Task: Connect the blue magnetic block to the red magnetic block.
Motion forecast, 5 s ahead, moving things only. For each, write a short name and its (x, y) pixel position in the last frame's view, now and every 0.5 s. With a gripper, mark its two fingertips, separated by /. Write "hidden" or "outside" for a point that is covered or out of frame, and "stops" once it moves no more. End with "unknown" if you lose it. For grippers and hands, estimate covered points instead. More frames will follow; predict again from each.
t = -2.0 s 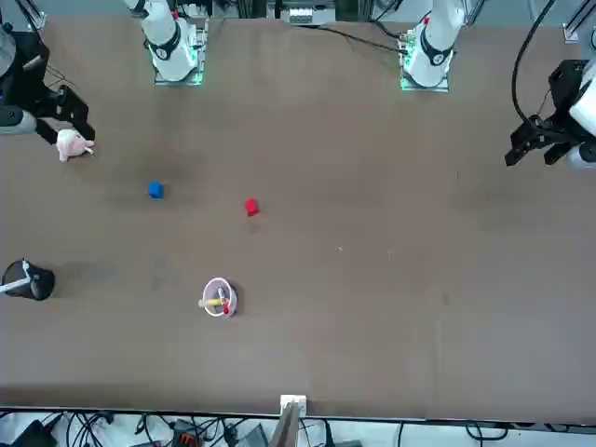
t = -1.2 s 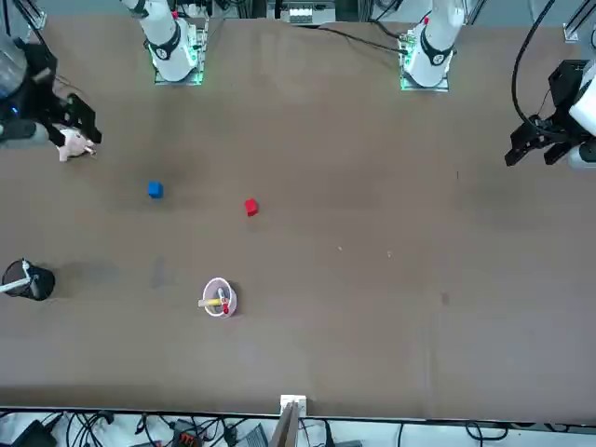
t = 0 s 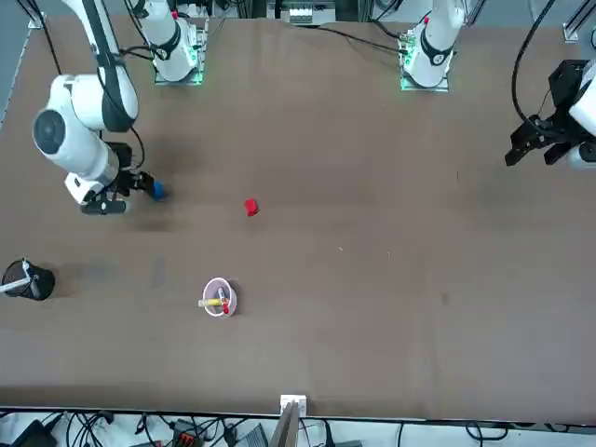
blue magnetic block: (155, 190) (155, 190) (155, 190) (155, 190) (155, 190) (155, 191) (153, 200) (151, 212) (155, 220) stops
left gripper: (127, 195)/(154, 196) (141, 197)/(162, 197) (146, 195)/(166, 196) (148, 193)/(168, 193) (149, 193)/(166, 193) (150, 193)/(164, 193) (147, 201)/(161, 201) (145, 213)/(159, 213) (148, 222)/(162, 222) (146, 222)/(166, 222) (146, 223)/(168, 223)

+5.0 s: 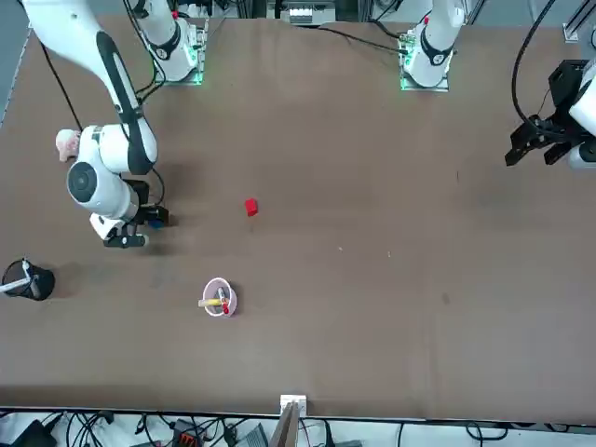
left gripper: (146, 223)/(168, 223) (147, 223)/(170, 222) (174, 218)/(198, 214) (197, 217)/(220, 211) (229, 213)/(250, 205) (242, 210)/(261, 200) (250, 209)/(267, 198) (249, 210)/(265, 200) stops

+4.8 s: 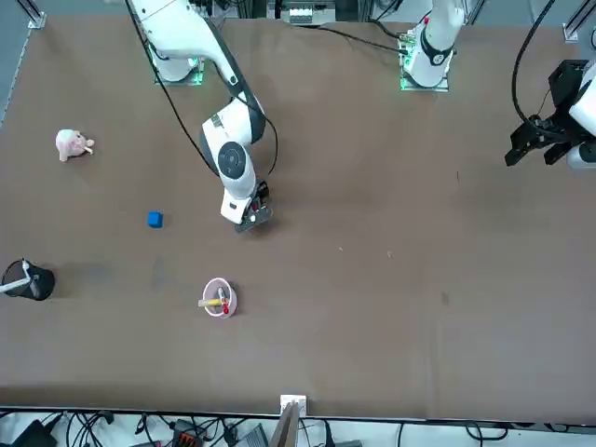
red magnetic block: (255, 207) (255, 207) (251, 210) (237, 218) (211, 217) (189, 215) (177, 219) (170, 223) stops
left gripper: (250, 210)/(263, 202) (250, 210)/(263, 202) (245, 212)/(259, 208) (231, 216)/(246, 221) (207, 212)/(219, 223) (188, 209)/(194, 224) (178, 212)/(180, 229) (172, 214)/(172, 232) stops

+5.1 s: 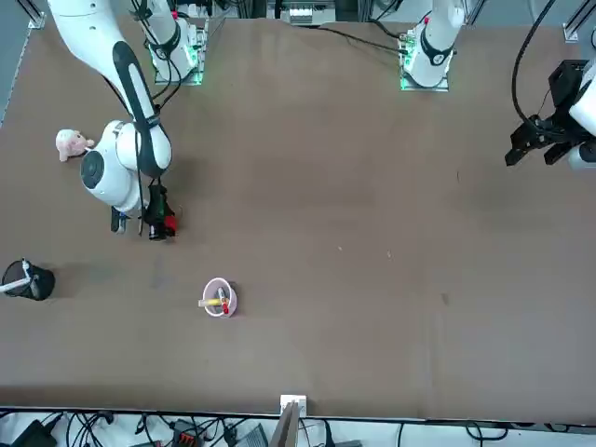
left gripper: (171, 214)/(171, 232) (171, 213)/(171, 231) (170, 212)/(170, 230) (170, 211)/(170, 229) (170, 209)/(170, 230) (170, 207)/(170, 233) (162, 203)/(166, 234) (148, 198)/(157, 232) (114, 180)/(135, 228) (83, 169)/(114, 217) (65, 169)/(101, 197)

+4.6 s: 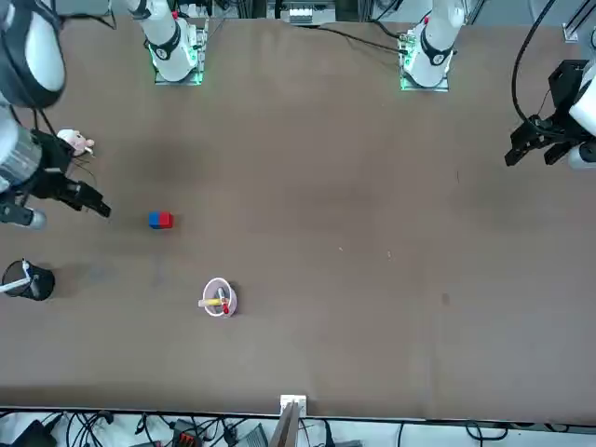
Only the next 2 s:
left gripper: (75, 168)/(109, 214) (62, 169)/(98, 191) (48, 171)/(87, 168) (46, 160)/(86, 155) (45, 155)/(86, 148)

